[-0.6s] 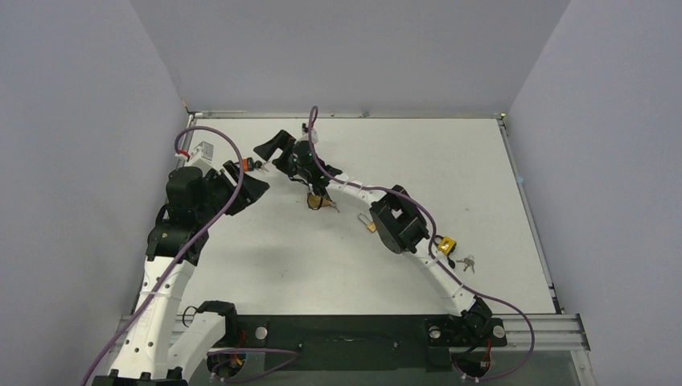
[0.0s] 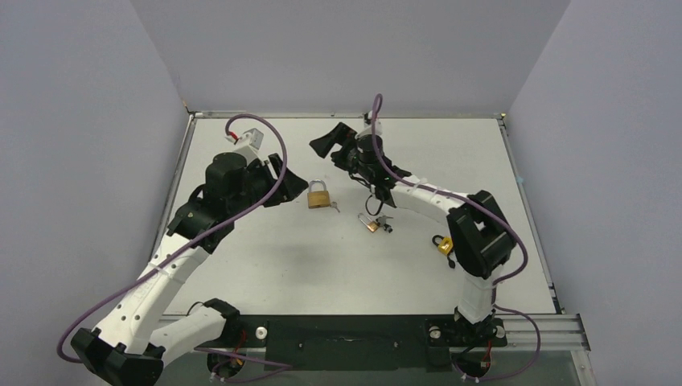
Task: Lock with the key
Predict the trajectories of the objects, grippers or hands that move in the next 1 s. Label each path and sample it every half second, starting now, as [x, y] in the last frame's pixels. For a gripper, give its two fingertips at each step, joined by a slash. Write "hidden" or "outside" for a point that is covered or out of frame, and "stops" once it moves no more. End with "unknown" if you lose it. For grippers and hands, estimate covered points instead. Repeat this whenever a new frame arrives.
robot's left gripper: [291, 186]/[304, 182] [313, 184]/[328, 184] [307, 188]/[323, 188]
robot's right gripper: [308, 143]/[326, 153] [371, 148]/[391, 157] [389, 158]/[411, 167]

